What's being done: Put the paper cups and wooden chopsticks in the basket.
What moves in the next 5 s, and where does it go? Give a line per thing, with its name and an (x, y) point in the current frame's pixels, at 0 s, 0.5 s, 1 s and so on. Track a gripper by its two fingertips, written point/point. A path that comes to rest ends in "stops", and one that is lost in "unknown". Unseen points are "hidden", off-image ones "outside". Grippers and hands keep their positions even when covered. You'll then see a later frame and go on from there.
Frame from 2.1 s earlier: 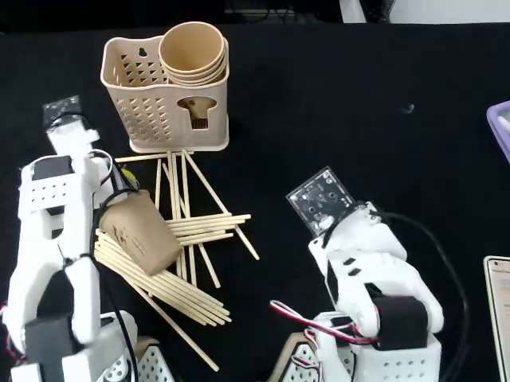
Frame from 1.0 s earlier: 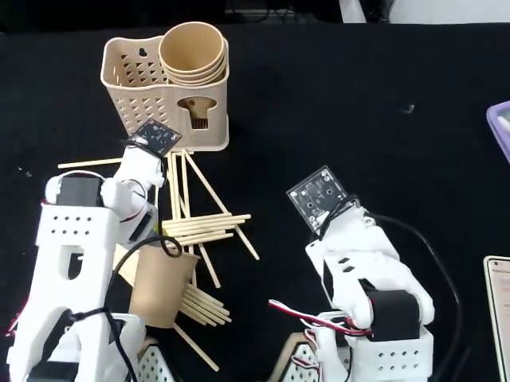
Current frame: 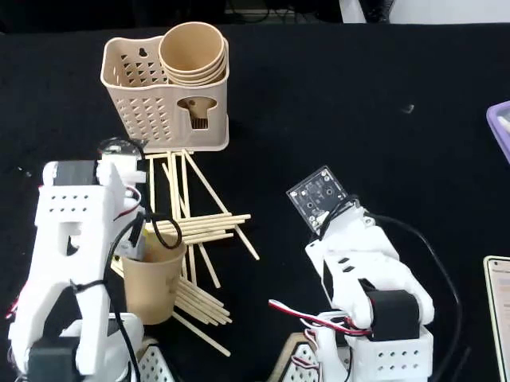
brown paper cup: (153, 277) (156, 201) (159, 124) (175, 67) (194, 29) (192, 25) (195, 40) (191, 50) stops
left gripper: (137, 258)/(147, 247) (128, 193)/(139, 183) (120, 128)/(132, 119) (139, 74)/(149, 66) (167, 34)/(175, 25) (163, 27)/(171, 19) (163, 30)/(174, 29) (144, 25)/(158, 37) (107, 81)/(117, 88) (57, 201)/(54, 185) (78, 223)/(72, 212)
right gripper: (323, 255)/(332, 247) (316, 239)/(327, 233) (310, 223)/(322, 220) (308, 216)/(320, 215) (308, 216)/(320, 215) (308, 216)/(320, 215) (308, 216)/(320, 215) (308, 216)/(320, 215) (283, 228)/(296, 221) (223, 256)/(236, 236) (195, 243)/(209, 216)

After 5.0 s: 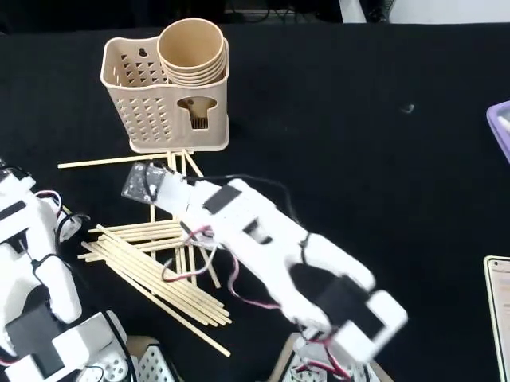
wooden chopstick: (170, 224) (172, 227) (174, 230) (175, 234) (176, 238) (176, 242) (175, 243) (173, 239) (170, 231) (183, 233) (196, 232)
wooden chopstick: (165, 224) (186, 228) (208, 233) (225, 238) (224, 242) (223, 245) (219, 248) (218, 250) (225, 250) stops
wooden chopstick: (171, 230) (184, 236) (197, 242) (207, 247) (207, 251) (207, 254) (208, 255) stops
wooden chopstick: (163, 236) (178, 238) (192, 241) (203, 244) (201, 250) (198, 257) (198, 261) (199, 265) stops
wooden chopstick: (151, 244) (154, 248) (157, 251) (160, 254) (160, 258) (161, 261) stops
wooden chopstick: (159, 247) (159, 251) (159, 255) (159, 259) (160, 261) (161, 263) stops
right gripper: (195, 243)/(209, 216) (208, 246)/(219, 223) (221, 250)/(229, 229) (228, 253)/(235, 233) (213, 250)/(222, 230) (199, 248)/(209, 227) (190, 252)/(201, 231) (189, 256)/(197, 237) (190, 244)/(195, 234) (195, 246)/(200, 235) (199, 246)/(205, 232)

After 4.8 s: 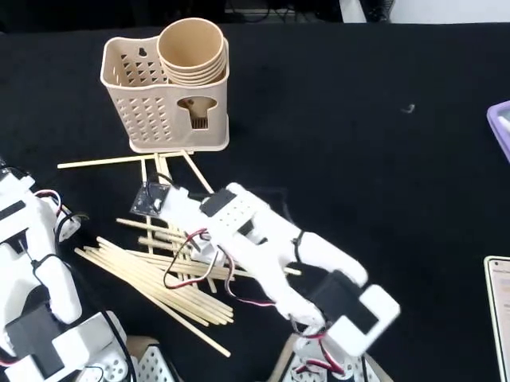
wooden chopstick: (194, 236) (199, 226) (199, 226) (195, 224) (190, 222) (163, 182) (135, 142) (107, 102) (120, 28) (129, 34) (129, 61)
wooden chopstick: (226, 252) (226, 251) (217, 237) (220, 240) (224, 242) (195, 205) (166, 169) (137, 132) (131, 49) (134, 57) (132, 85)
right gripper: (199, 248)/(204, 236) (199, 242)/(206, 226) (196, 239)/(204, 223) (195, 236)/(202, 224) (194, 234)/(199, 224) (172, 199)/(177, 191) (149, 165)/(156, 158) (126, 131)/(134, 124) (96, 0)/(116, 0) (110, 15)/(128, 12) (125, 31)/(150, 26)

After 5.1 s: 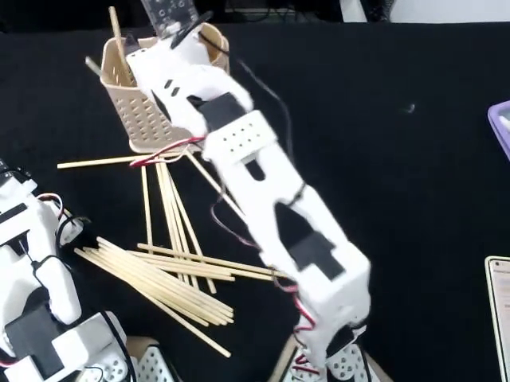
wooden chopstick: (127, 70) (131, 73) stops
wooden chopstick: (131, 94) (132, 86) stops
wooden chopstick: (212, 260) (212, 260) (212, 260) (207, 262) (213, 251) (223, 237) (197, 151) (163, 59) (140, 29) (134, 55) (136, 80)
wooden chopstick: (201, 265) (201, 265) (201, 265) (202, 264) (213, 251) (225, 234) (194, 146) (156, 53) (137, 28) (132, 56) (134, 81)
wooden chopstick: (159, 263) (159, 263) (159, 263) (161, 254) (165, 249) (171, 244) (172, 246) (171, 249) (171, 255) stops
wooden chopstick: (161, 267) (161, 267) (161, 267) (162, 263) (164, 255) (165, 248) (165, 252) (165, 259) stops
wooden chopstick: (144, 286) (144, 286) (144, 286) (144, 286) (142, 290) (139, 294) stops
right gripper: (127, 35)/(156, 29) (182, 119)/(202, 110) (190, 263)/(206, 245) (194, 268)/(203, 253) (205, 258)/(212, 244) (217, 245)/(224, 232) (198, 170)/(208, 160) (164, 78)/(179, 73) (120, 8)/(137, 3) (115, 28)/(133, 20) (129, 64)/(155, 54)

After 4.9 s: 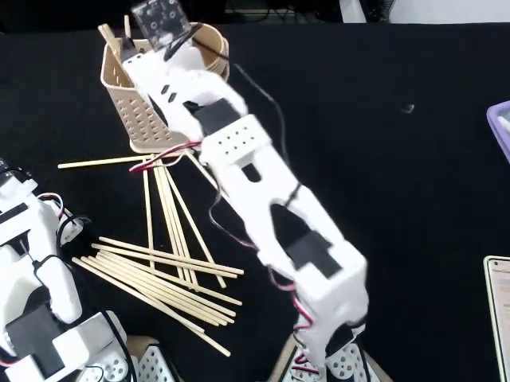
wooden chopstick: (171, 255) (171, 255) (171, 255) (172, 255) (171, 229) (165, 172) (147, 109) (129, 46) (134, 70) (136, 80) (136, 80)
wooden chopstick: (164, 261) (164, 261) (164, 261) (165, 261) (164, 232) (159, 170) (143, 109) (127, 48) (131, 72) (132, 81) (132, 81)
right gripper: (123, 40)/(150, 30) (155, 159)/(175, 148) (178, 271)/(193, 250) (181, 271)/(190, 253) (183, 247)/(190, 234) (178, 191)/(187, 181) (143, 111)/(155, 101) (108, 30)/(124, 21) (121, 50)/(137, 40) (159, 174)/(175, 161) (171, 296)/(183, 272)

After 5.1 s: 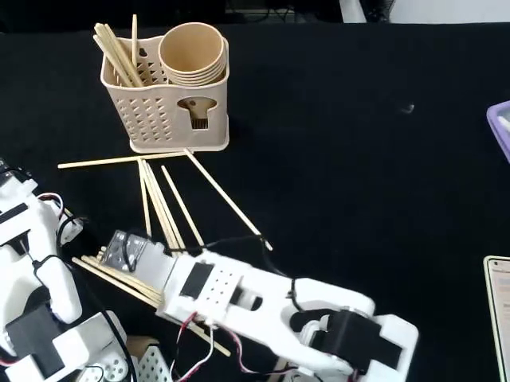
wooden chopstick: (170, 280) (163, 280) (164, 279) (185, 263) (185, 266) (185, 266) (185, 266) (185, 266) (198, 256) (219, 239) (223, 236)
wooden chopstick: (166, 284) (158, 288) (155, 290) (153, 295) (151, 295) (149, 297) (146, 299) (145, 302) (160, 289) (185, 265) (190, 260)
wooden chopstick: (162, 290) (159, 296) (148, 297) (148, 298) (148, 298) (146, 299) (145, 302) (145, 305) (163, 293) (193, 270) (200, 266)
wooden chopstick: (155, 291) (155, 293) (145, 298) (145, 300) (145, 300) (144, 301) (143, 303) (143, 306) (162, 292) (193, 267) (198, 265)
wooden chopstick: (139, 295) (139, 295) (137, 298) (136, 299) (135, 300) (135, 300) (136, 302) (139, 306) (140, 309) stops
wooden chopstick: (168, 309) (166, 310) (163, 313) (163, 316) (163, 315) (163, 315) (160, 314) (155, 311) (153, 309) stops
wooden chopstick: (147, 215) (145, 215) (144, 214) (144, 208) (144, 208) (144, 208) (144, 208) (144, 208) (149, 216) (158, 229) (159, 232)
left gripper: (81, 226)/(75, 216) (81, 226)/(75, 216) (81, 226)/(75, 216) (81, 226)/(75, 216) (81, 226)/(75, 216) (76, 228)/(69, 217) (61, 232)/(53, 222) (45, 237)/(38, 228) stops
right gripper: (167, 310)/(178, 283) (164, 304)/(175, 279) (162, 304)/(173, 280) (165, 310)/(175, 286) (163, 307)/(172, 284) (155, 311)/(164, 287) (150, 320)/(158, 298) (150, 321)/(156, 303) (164, 305)/(169, 290) (187, 276)/(193, 265) (191, 272)/(198, 261)

